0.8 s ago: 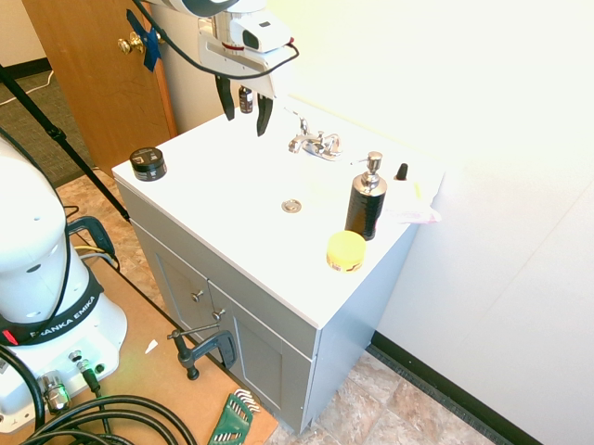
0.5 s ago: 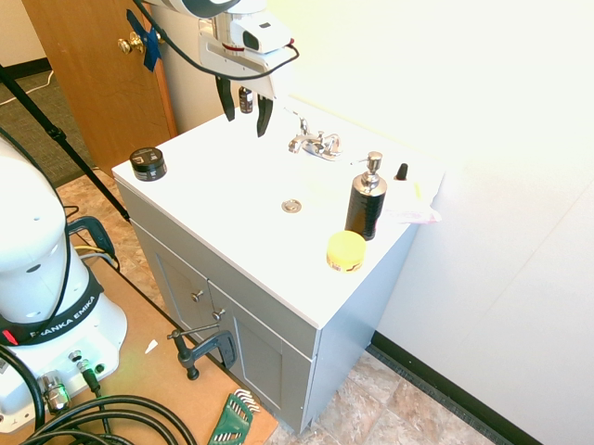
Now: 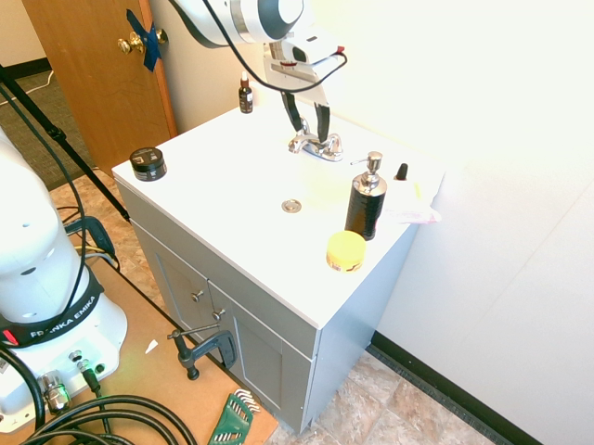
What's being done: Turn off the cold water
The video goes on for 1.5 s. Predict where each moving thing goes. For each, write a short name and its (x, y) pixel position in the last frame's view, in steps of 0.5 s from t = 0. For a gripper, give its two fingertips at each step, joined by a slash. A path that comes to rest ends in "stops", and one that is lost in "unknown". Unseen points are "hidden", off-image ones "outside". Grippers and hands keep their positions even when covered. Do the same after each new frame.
gripper: (323, 137)/(300, 126) (343, 154)/(321, 143) (368, 157)/(345, 148) (358, 157)/(335, 145)

